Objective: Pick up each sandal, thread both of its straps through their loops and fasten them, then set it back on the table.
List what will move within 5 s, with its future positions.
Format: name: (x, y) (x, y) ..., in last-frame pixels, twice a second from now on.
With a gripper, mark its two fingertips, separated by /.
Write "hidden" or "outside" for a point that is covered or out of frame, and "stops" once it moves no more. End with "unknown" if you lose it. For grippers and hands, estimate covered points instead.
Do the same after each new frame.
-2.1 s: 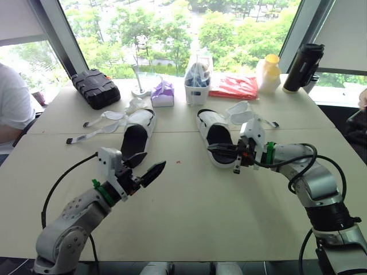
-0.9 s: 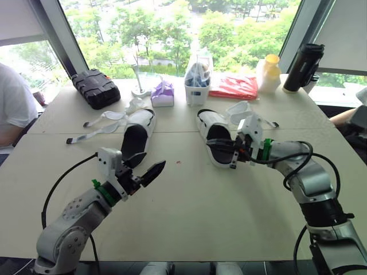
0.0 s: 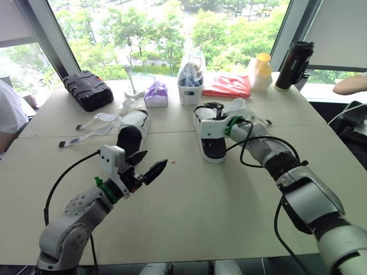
white sandal with black insole: (210, 133) (209, 132) (206, 132) (204, 131) (198, 143) (192, 168) (191, 177) (192, 177) (192, 177) (194, 177) (196, 177)
left gripper: (147, 151)/(167, 159) (147, 151)/(167, 159) (148, 151)/(168, 159) (148, 151)/(169, 159) (145, 151)/(165, 159) (140, 153)/(159, 161) (142, 159)/(159, 166) (146, 165)/(157, 170) (149, 171)/(155, 174) (158, 174)/(160, 178) (161, 176)/(163, 182)
right gripper: (202, 137)/(204, 106) (202, 129)/(204, 109) (201, 126)/(203, 110) (200, 122)/(203, 112) (189, 132)/(192, 128) (179, 160)/(184, 160) (182, 172)/(186, 165) (189, 166)/(191, 151) (196, 161)/(195, 136) (200, 151)/(201, 121) (198, 145)/(206, 124)

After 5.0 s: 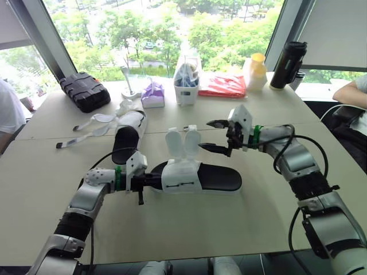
white sandal with black insole: (196, 177) (197, 177) (196, 177) (195, 176) (194, 175) (193, 174) (190, 174) (188, 173) (191, 175) (196, 176) (197, 175)
right gripper: (198, 145)/(206, 124) (182, 142)/(187, 143) (173, 127)/(178, 129) (173, 140)/(177, 141) (173, 153)/(177, 153) (174, 167)/(176, 164) (175, 168)/(178, 169) (185, 162)/(182, 170) (210, 203)/(204, 190) (211, 191)/(210, 178) (194, 215)/(195, 201)

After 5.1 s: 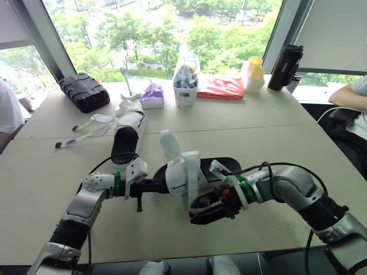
white sandal with black insole: (197, 175) (200, 175) (200, 175) (201, 175) (201, 175) (201, 175) (201, 175) (201, 176) (201, 176) (204, 178) (205, 179)
right gripper: (190, 221)/(190, 207) (209, 211)/(209, 199) (194, 207)/(198, 199) (190, 190)/(194, 185) (189, 169)/(191, 167) (189, 165)/(191, 163) (190, 167)/(192, 165) (190, 170)/(192, 168) (190, 172)/(192, 171) (193, 182)/(194, 180) (199, 186)/(199, 178)

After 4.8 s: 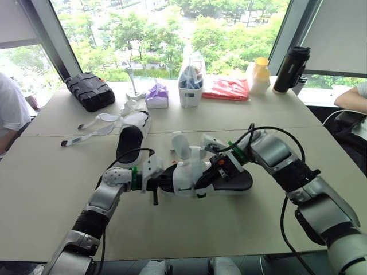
white sandal with black insole: (205, 179) (205, 179) (205, 179) (205, 179) (205, 179) (206, 180) (208, 182) (209, 183) (212, 182) stops
right gripper: (194, 188)/(196, 186) (206, 184)/(204, 167) (210, 209)/(210, 188) (199, 211)/(202, 193) (191, 206)/(196, 194) (194, 217)/(198, 210) (202, 241)/(204, 236) (206, 251)/(207, 247) (200, 203)/(201, 200) (190, 172)/(196, 163) (192, 152)/(202, 145)

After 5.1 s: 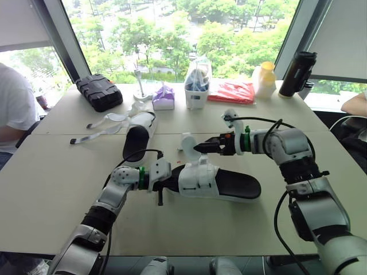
right gripper: (193, 148)/(204, 142) (196, 153)/(198, 156) (197, 145)/(199, 148) (198, 136)/(199, 139) (198, 128)/(200, 131) (204, 143)/(204, 146) (205, 156)/(205, 158) (203, 159)/(207, 157) (197, 156)/(205, 149) (184, 152)/(191, 147) (171, 148)/(178, 146)

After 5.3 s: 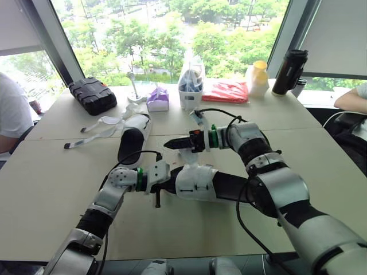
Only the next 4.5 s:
white sandal with black insole: (211, 185) (211, 185) (211, 185) (210, 185) (210, 186) (213, 187) (216, 188) (218, 188) stops
left gripper: (174, 181)/(176, 186) (175, 181)/(176, 186) (175, 182)/(176, 186) (174, 183)/(176, 187) (173, 184)/(175, 188) (176, 185)/(177, 190) (179, 187)/(181, 191) (181, 188)/(183, 192) stops
right gripper: (163, 145)/(170, 146) (161, 135)/(166, 136) (163, 145)/(169, 152) (169, 170)/(178, 186) (174, 195)/(187, 220) (191, 214)/(199, 221) (211, 231)/(212, 215) (211, 233)/(211, 216) (197, 217)/(200, 213) (175, 173)/(178, 174)

